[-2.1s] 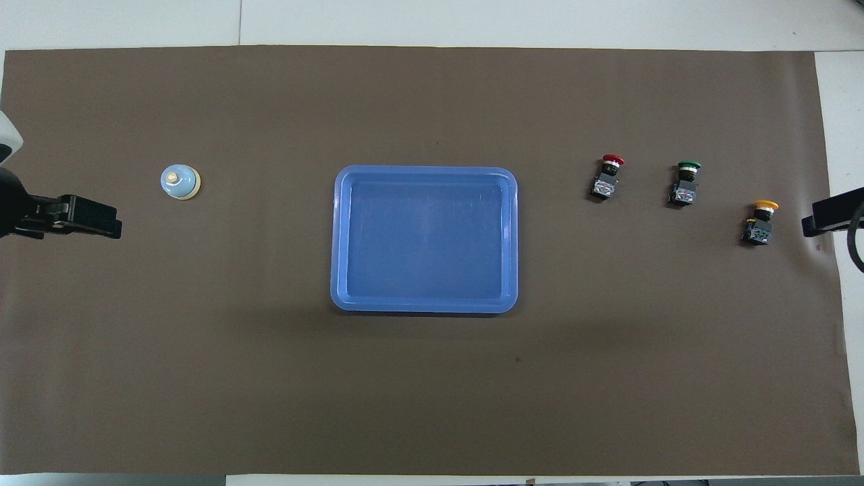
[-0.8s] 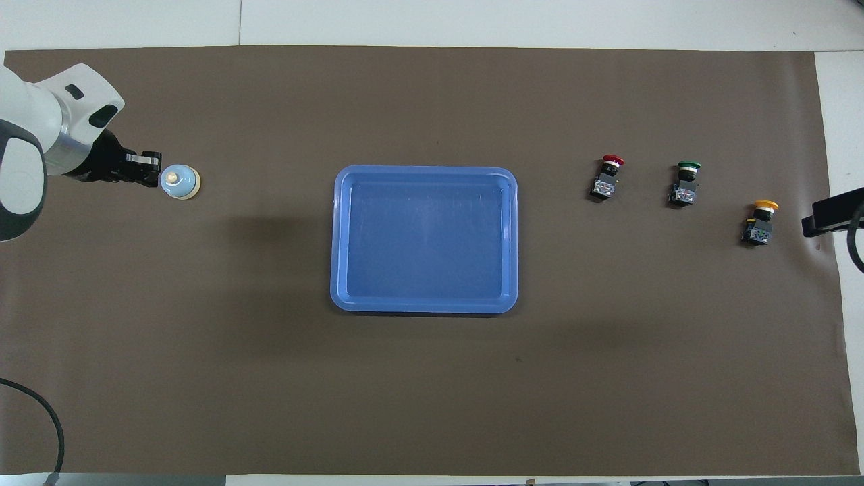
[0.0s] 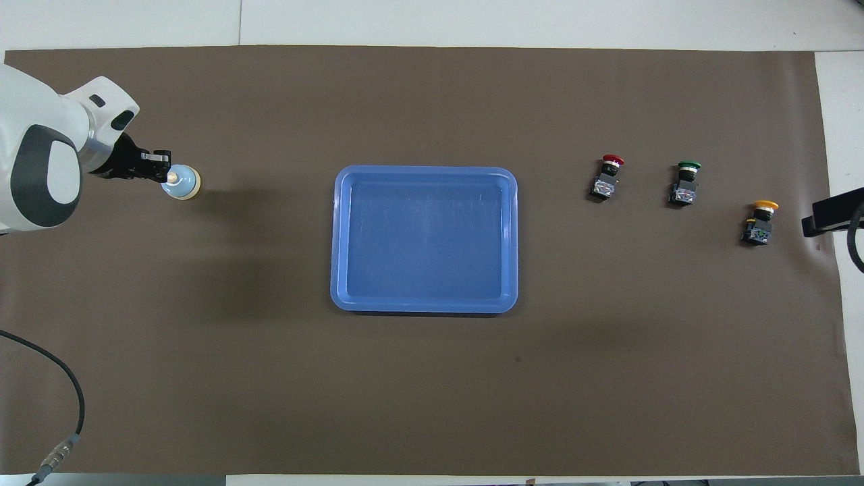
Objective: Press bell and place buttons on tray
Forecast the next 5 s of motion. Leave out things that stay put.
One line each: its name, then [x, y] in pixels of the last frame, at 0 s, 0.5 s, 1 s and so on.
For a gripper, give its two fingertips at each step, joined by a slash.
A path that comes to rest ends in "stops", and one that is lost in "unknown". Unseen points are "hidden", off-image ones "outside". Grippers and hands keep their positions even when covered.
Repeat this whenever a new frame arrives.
robot's left gripper: [156, 173]/[155, 173] [157, 173]/[157, 173] [165, 174]/[164, 174] [164, 174]/[164, 174] [135, 170]/[132, 171] [95, 178]/[57, 181] [101, 208]/[30, 214] [89, 224]/[16, 230] stops
robot's right gripper: outside/[812, 227] outside/[812, 227] outside/[812, 227] outside/[812, 227] outside/[812, 227] outside/[815, 227] outside/[818, 228] outside/[808, 224] [781, 215]/[711, 203] [676, 194]/[620, 178] [648, 178]/[599, 164]

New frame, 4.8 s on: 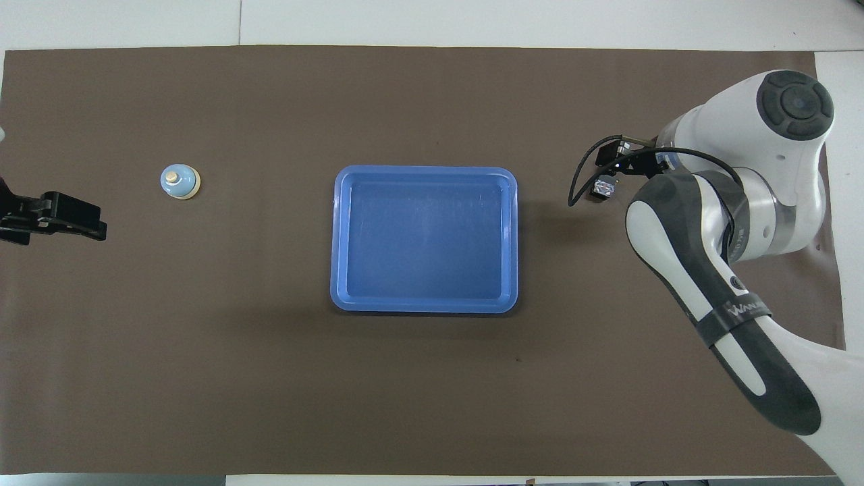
red-capped push button: [607, 177] [607, 177] [607, 177] [607, 177] [607, 177] hidden hidden [478, 244] [483, 249] stops
robot's right gripper: [656, 183]/[605, 167] [637, 172]/[591, 158] [630, 170]/[585, 159] [629, 172]/[583, 163] [617, 177]/[590, 173] [609, 170]/[587, 167] [508, 193]/[484, 190] [487, 235]/[465, 233] [493, 245]/[471, 244] [494, 249]/[472, 249] [509, 241]/[461, 235]

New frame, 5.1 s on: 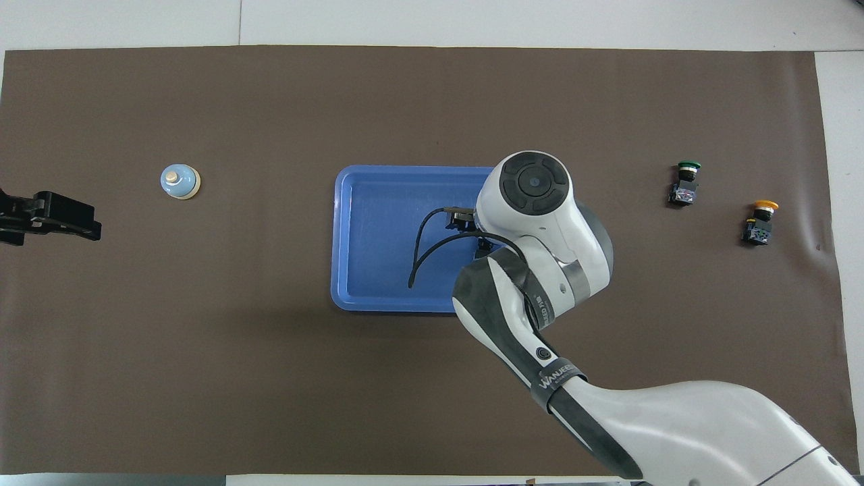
green-capped push button: [686, 184] hidden hidden [686, 184] [686, 184] [686, 184] [685, 179] [625, 149] hidden hidden hidden
robot's right gripper: [514, 233]/[465, 226] [609, 177]/[556, 163] [712, 178]/[659, 163] [728, 192]/[679, 178] [712, 190]/[666, 177] [706, 198]/[666, 188] [695, 197]/[674, 193] [638, 167]/[614, 165] [501, 193]/[477, 190] [443, 216]/[421, 215] [441, 236]/[421, 235]

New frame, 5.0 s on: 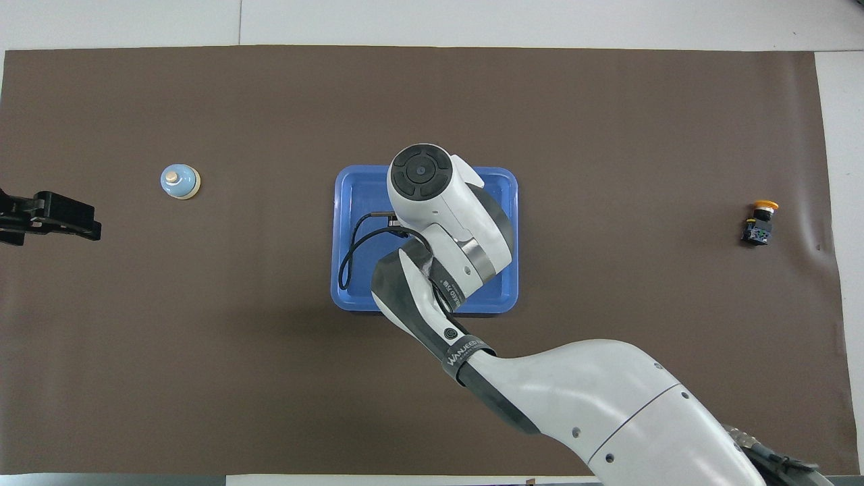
yellow-capped push button: [760, 223] [760, 223] [760, 223] [760, 223] [760, 223] [760, 223] [760, 223] [760, 223] [755, 217] [732, 192] [640, 151]
robot's right gripper: [441, 235]/[421, 235] [450, 240]/[416, 238] [491, 217]/[442, 204] [647, 166]/[593, 147] [779, 169]/[723, 153] [796, 200]/[745, 186] [796, 223]/[748, 208] [784, 234]/[737, 220] [764, 231]/[744, 224] [728, 187]/[705, 183] [603, 169]/[579, 164]

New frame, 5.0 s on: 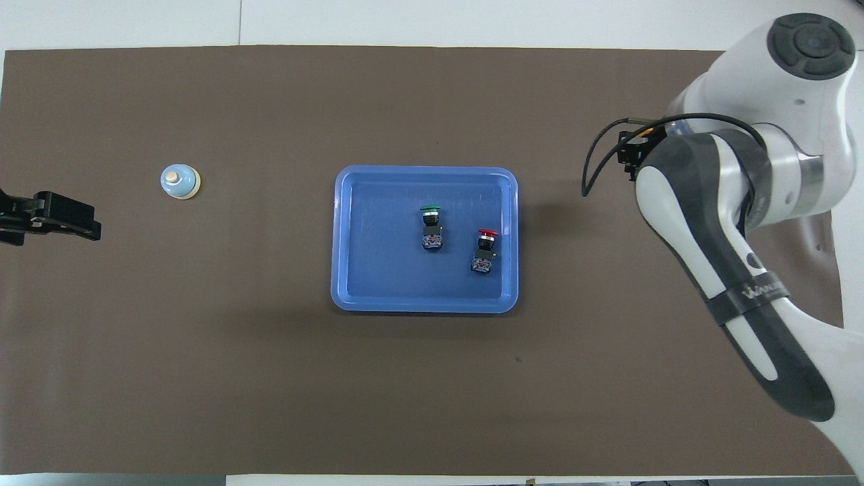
yellow-capped push button: [640, 151] hidden hidden hidden hidden [391, 239] stops
robot's left gripper: [85, 231]/[11, 237] [85, 231]/[11, 237] [85, 231]/[11, 237] [85, 231]/[11, 237] [85, 231]/[11, 237] [85, 231]/[11, 237] [85, 231]/[11, 237] [86, 230]/[13, 237] [98, 199]/[57, 204] [130, 165]/[130, 165] [150, 161]/[149, 161]
robot's right gripper: [616, 168]/[592, 164] [468, 201]/[445, 195] [407, 236]/[386, 233] [401, 249]/[381, 247] [412, 248]/[371, 243] [489, 191]/[439, 173] [661, 141]/[601, 128] [766, 146]/[698, 142] [829, 196]/[752, 190] [830, 211]/[753, 208] [828, 211]/[751, 209]

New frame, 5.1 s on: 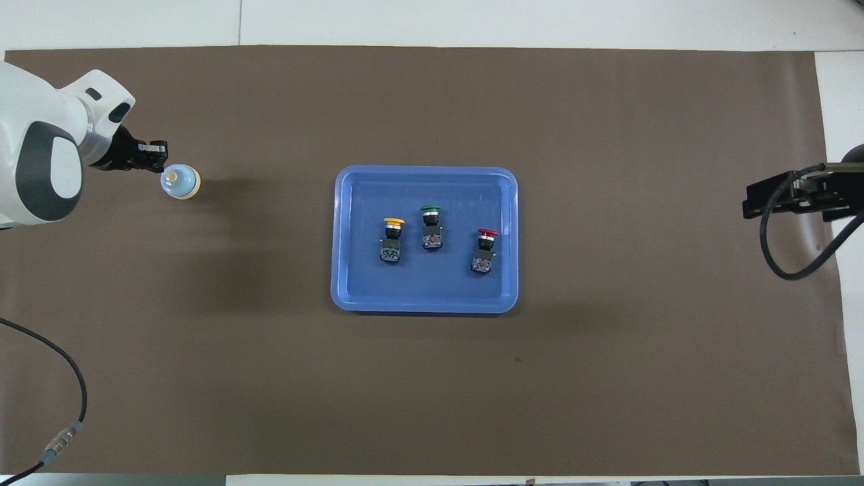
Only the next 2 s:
robot's left gripper: [151, 163]/[151, 163] [160, 169]/[160, 170] [155, 172]/[155, 172] [98, 170]/[61, 174] [82, 200]/[12, 208]

